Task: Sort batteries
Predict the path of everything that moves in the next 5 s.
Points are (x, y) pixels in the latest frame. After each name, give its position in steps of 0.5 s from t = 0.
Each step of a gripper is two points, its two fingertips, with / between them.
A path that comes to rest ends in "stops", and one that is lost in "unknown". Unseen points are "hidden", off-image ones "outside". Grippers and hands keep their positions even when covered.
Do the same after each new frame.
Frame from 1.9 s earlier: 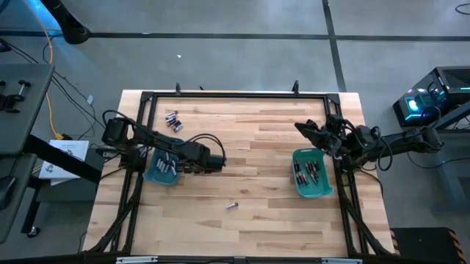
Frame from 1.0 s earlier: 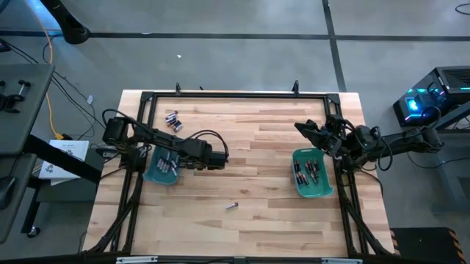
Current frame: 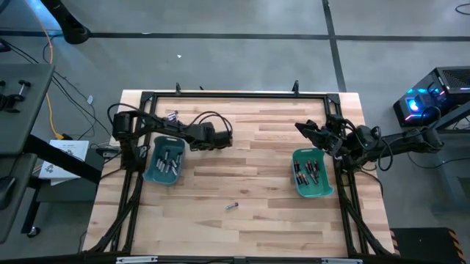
robot's left gripper: (210, 143)/(219, 142) (211, 145)/(220, 144) (214, 149)/(221, 150) (218, 147)/(219, 147) (175, 158)/(177, 158) (166, 163)/(168, 163) (167, 163)/(168, 163) (166, 162)/(169, 163) (162, 156)/(168, 158) (186, 151)/(192, 154) (231, 198)/(233, 206)

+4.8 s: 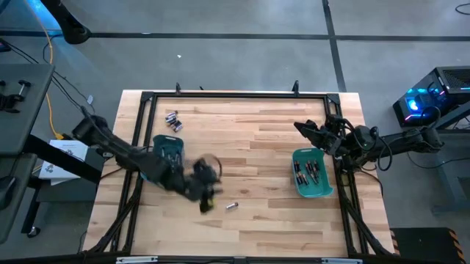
silver and blue battery: (232, 206) hidden hidden hidden hidden hidden hidden hidden hidden hidden (163, 154)
robot's left gripper: (221, 182)/(223, 190) (233, 198)/(235, 209) (233, 201)/(234, 208) (225, 196)/(226, 197) (174, 151)/(175, 152) (165, 166)/(166, 166) (166, 170)/(167, 171) (164, 167)/(169, 167) (166, 158)/(172, 159) (188, 114)/(193, 117) (176, 105)/(184, 108)

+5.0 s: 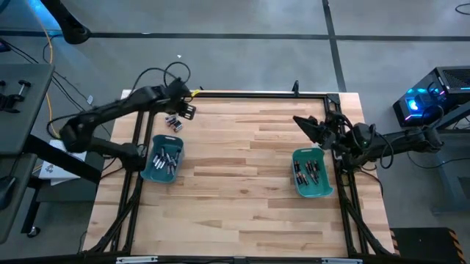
silver and blue battery: (178, 128) (178, 128) (178, 128) (178, 128) (178, 128) (178, 128) (178, 129) (180, 131) (184, 136) (187, 143) (189, 146)
dark battery: (175, 125) (175, 125) (175, 125) (175, 125) (175, 125) (175, 125) (176, 125) (178, 128) (181, 132) (183, 134) (185, 137)
robot's left gripper: (176, 105)/(184, 108) (174, 108)/(179, 112) (172, 109)/(176, 113) (176, 109)/(178, 111) (179, 107)/(179, 107) (172, 107)/(176, 110) (176, 110)/(179, 113) (178, 112)/(179, 113) (183, 103)/(184, 103) (166, 150)/(167, 150) (167, 159)/(168, 159)
robot's right gripper: (298, 122)/(293, 118) (284, 106)/(286, 99) (281, 101)/(284, 92) (281, 101)/(284, 93) (281, 101)/(284, 93) (282, 98)/(285, 90) (282, 97)/(285, 89) (283, 97)/(285, 89) (283, 94)/(286, 87) (277, 89)/(282, 82) (277, 87)/(280, 79)

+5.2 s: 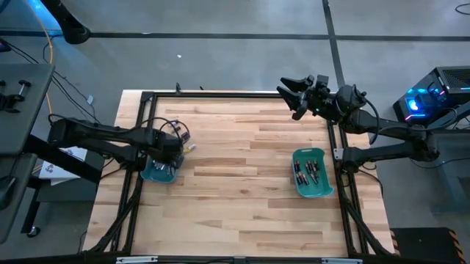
silver and blue battery: (191, 147) (192, 150) (192, 151) (191, 151) (192, 151) (213, 129) (239, 98) (241, 101) (241, 104) (243, 118) (246, 132)
robot's left gripper: (166, 160)/(168, 161) (163, 163)/(169, 166) (196, 136)/(200, 142) (197, 144)/(203, 149) (192, 146)/(196, 151) (215, 134)/(216, 135) (239, 92)/(238, 93) (243, 98)/(242, 99) (242, 99)/(242, 100) (244, 119)/(243, 130) (242, 128)/(241, 138)
robot's right gripper: (277, 87)/(281, 79) (278, 86)/(281, 79) (278, 86)/(281, 79) (277, 88)/(280, 80) (277, 87)/(280, 81) (275, 94)/(276, 86) (255, 109)/(255, 99) (240, 109)/(239, 99) (242, 109)/(242, 107) (252, 133)/(252, 132) (248, 139)/(248, 138)

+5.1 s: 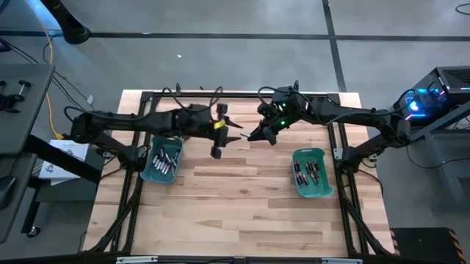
silver and blue battery: (246, 135) (247, 134) (246, 133) (246, 133) hidden (316, 143) (304, 146) (292, 148) (280, 151) (266, 153) (255, 153)
robot's left gripper: (243, 129)/(241, 138) (249, 131)/(248, 139) (247, 126)/(247, 134) (248, 129)/(248, 133) (247, 133)/(247, 135) (230, 142)/(230, 142) (232, 139)/(232, 139) (228, 133)/(228, 134) (254, 138)/(253, 147) (261, 145)/(257, 156) (258, 149)/(253, 160)
robot's right gripper: (248, 139)/(248, 138) (248, 139)/(248, 138) (248, 138)/(249, 137) (247, 135)/(248, 135) (246, 133)/(247, 132) (251, 114)/(256, 111) (287, 128)/(296, 124) (289, 128)/(296, 123) (284, 125)/(291, 120) (283, 134)/(290, 130) (282, 141)/(289, 137)

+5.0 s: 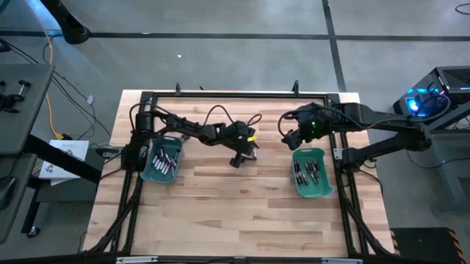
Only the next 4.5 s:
silver and blue battery: (255, 153) (253, 155) (243, 150) hidden hidden hidden hidden (156, 162) stops
robot's left gripper: (258, 149)/(253, 160) (252, 156)/(249, 162) (241, 152)/(241, 154) (189, 149)/(190, 150) (165, 162)/(166, 162) (164, 163)/(166, 164) (163, 163)/(167, 164) (167, 147)/(174, 148) (181, 119)/(187, 121) (171, 116)/(179, 121)
robot's right gripper: (282, 141)/(289, 137) (282, 139)/(289, 135) (281, 126)/(288, 120) (269, 101)/(275, 94) (262, 101)/(266, 93) (260, 96)/(265, 89) (259, 96)/(264, 89) (259, 95)/(264, 89) (259, 96)/(263, 91) (254, 110)/(258, 104)

